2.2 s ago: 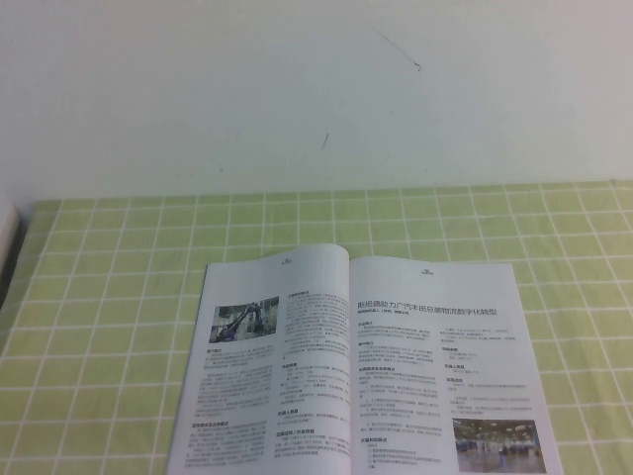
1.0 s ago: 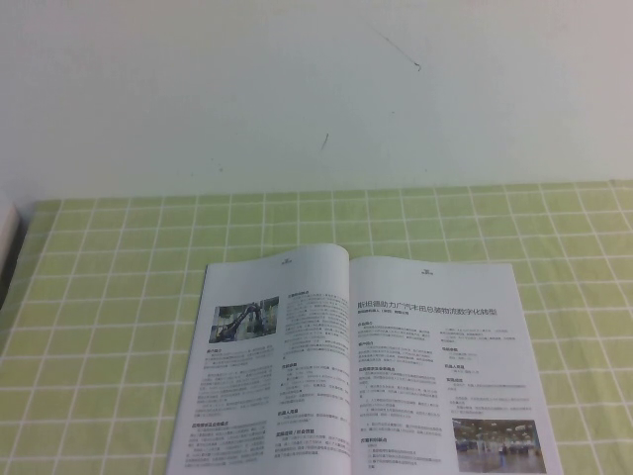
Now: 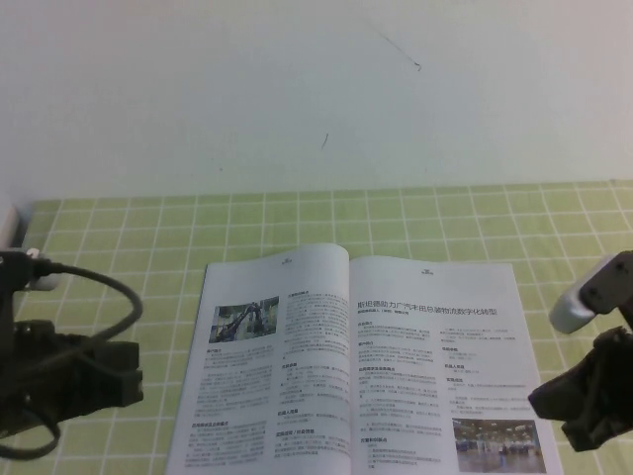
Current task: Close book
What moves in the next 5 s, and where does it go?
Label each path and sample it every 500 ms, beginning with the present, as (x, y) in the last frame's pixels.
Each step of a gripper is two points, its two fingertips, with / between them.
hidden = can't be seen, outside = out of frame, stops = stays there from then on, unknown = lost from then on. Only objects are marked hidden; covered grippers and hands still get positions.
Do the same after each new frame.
magazine-style book: (358, 364) (358, 364) (360, 362) (366, 361) (368, 360) (369, 360) (369, 360) (368, 360) (405, 359) (437, 361) (441, 366)
left gripper: (140, 374)/(142, 396) (176, 343)/(176, 360) (206, 346)/(206, 361) (268, 347)/(267, 362) (367, 310)/(363, 328) (321, 318)/(316, 336) (263, 335)/(258, 351) (253, 346)/(248, 364) (318, 370)/(314, 388) (380, 335)/(378, 364) (368, 234)/(376, 293)
right gripper: (530, 398)/(539, 416) (521, 443)/(530, 459) (516, 449)/(525, 464) (517, 438)/(526, 453) (520, 410)/(530, 426) (526, 430)/(536, 446) (531, 451)/(541, 468) (529, 452)/(539, 469) (529, 452)/(539, 469) (529, 452)/(539, 469) outside

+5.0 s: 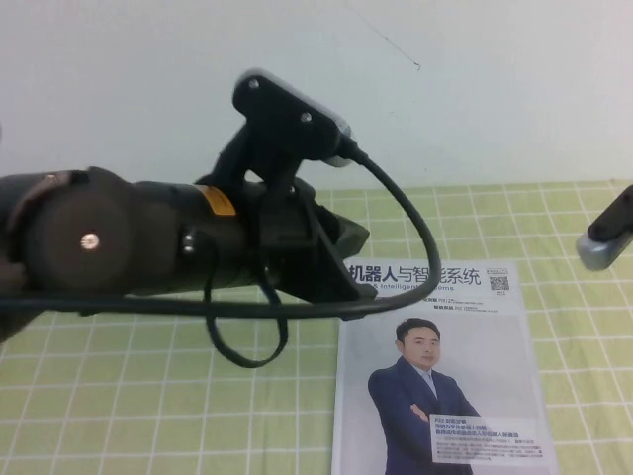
left gripper: (368, 234)/(376, 293) (189, 239)/(196, 345) (99, 343)/(115, 420) (137, 371)/(148, 380) (96, 367)/(104, 379) (33, 360)/(39, 377) outside outside outside outside outside

